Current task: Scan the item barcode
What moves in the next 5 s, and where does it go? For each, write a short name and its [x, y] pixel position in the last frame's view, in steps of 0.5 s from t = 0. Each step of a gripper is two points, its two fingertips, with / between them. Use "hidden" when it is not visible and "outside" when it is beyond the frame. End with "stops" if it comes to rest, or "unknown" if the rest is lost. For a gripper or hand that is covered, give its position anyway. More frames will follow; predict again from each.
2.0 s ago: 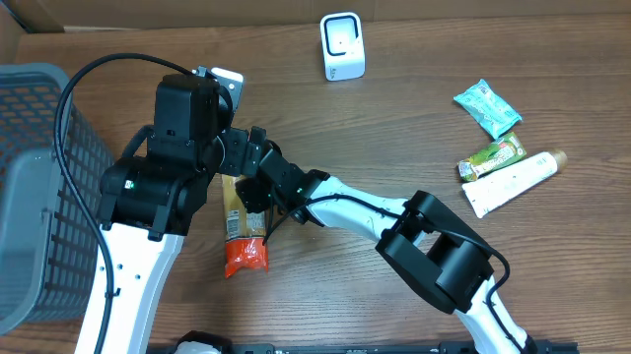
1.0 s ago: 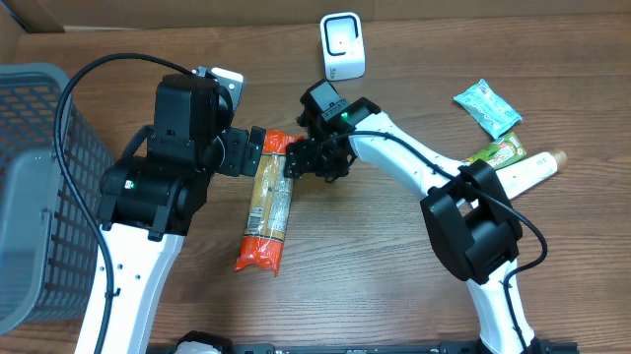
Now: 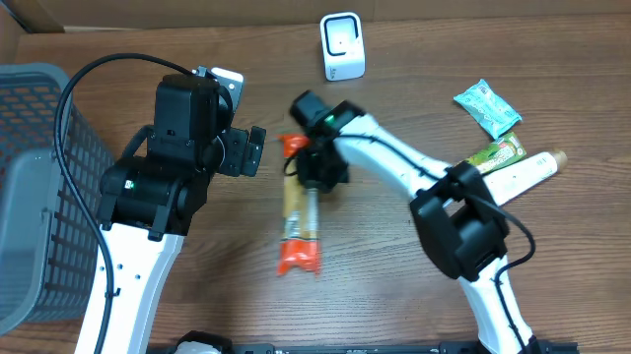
spaghetti packet with orange ends: [299, 204] [346, 204] [356, 205] [358, 201] [371, 197] [379, 197] [379, 196] [379, 195] [381, 192] [394, 179] [407, 166]
robot's right gripper: [315, 188]/[318, 188] [360, 170]/[389, 168] [324, 157]/[347, 140] [336, 164]/[361, 148] [399, 175]/[433, 172] [374, 215]/[409, 205] [334, 221]/[364, 209] [309, 246]/[335, 230] [301, 242]/[326, 227] [336, 168]/[365, 167] [368, 137]/[401, 140]

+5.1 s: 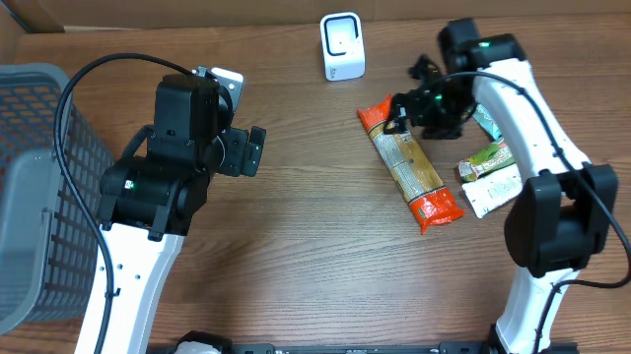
spaghetti packet with orange ends: [409, 163] [409, 163] [406, 163] [408, 159] [404, 162] [397, 180] [395, 184] [395, 184] [393, 184] [387, 185] [394, 178]
robot's right gripper: [386, 134]/[422, 137] [404, 180]/[438, 178] [413, 187]/[425, 187] [413, 181]/[416, 181] [423, 187]/[426, 186] [378, 211]/[390, 205] [360, 208]/[384, 198] [394, 190]/[438, 184] [391, 211]/[420, 206] [378, 214]/[400, 209] [386, 213]/[389, 213]

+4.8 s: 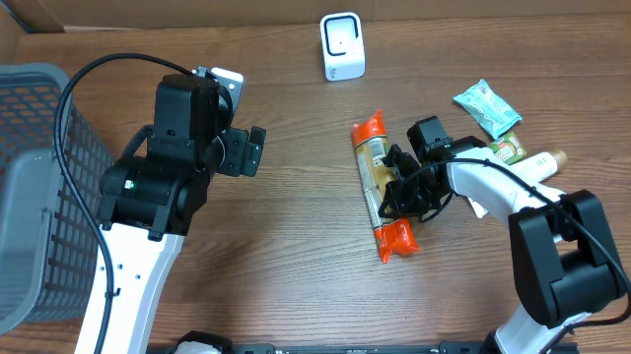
spaghetti packet with orange ends: [383, 186] [412, 167] [398, 177] [381, 183] [380, 184] [379, 183] [376, 159] [370, 99] [364, 39] [374, 30] [378, 35]
robot's right gripper: [385, 215]/[388, 214] [415, 198]/[420, 198] [394, 222]/[416, 211] [363, 216]/[395, 202] [355, 208]/[397, 200] [371, 220]/[398, 215] [382, 216]/[389, 214] [390, 114]/[398, 112] [386, 42]/[391, 38] [403, 48]/[406, 44] [409, 52]/[412, 48]

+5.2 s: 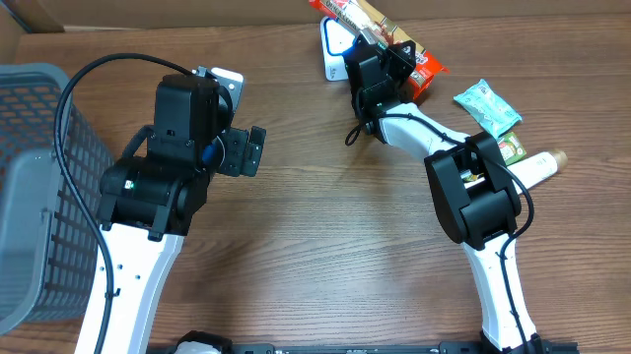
spaghetti packet with orange ends: [378, 37] [377, 41] [444, 54] [513, 111] [520, 171] stops
robot's right gripper: [409, 53]/[412, 49] [408, 60]/[411, 56] [448, 71]/[456, 69] [481, 145]/[488, 149] [482, 163]/[506, 190] [448, 154]/[490, 177] [465, 151]/[521, 166] [468, 154]/[524, 168] [467, 154]/[523, 168] [475, 166]/[532, 179] [489, 201]/[548, 215]

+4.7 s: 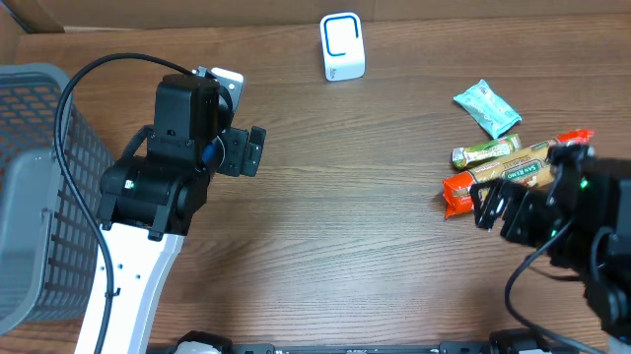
robot's right gripper: [472, 192]/[527, 204] [506, 174]/[568, 190] [505, 152]/[561, 165] [510, 172]/[563, 178] [498, 185]/[547, 187] [482, 192]/[529, 197] stops

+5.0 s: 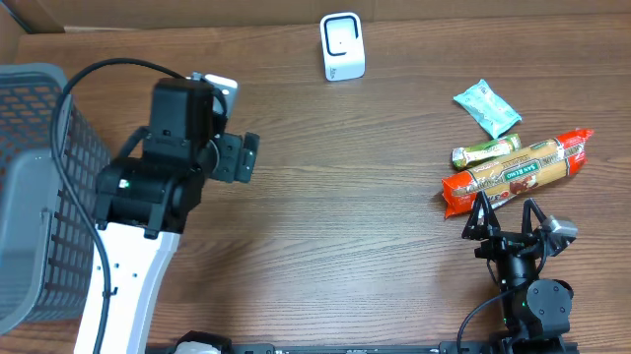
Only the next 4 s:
robot's left gripper: [184, 129]/[244, 143] [170, 140]/[230, 145] [186, 152]/[243, 157] [200, 193]/[252, 199] [201, 207]/[252, 215] stops

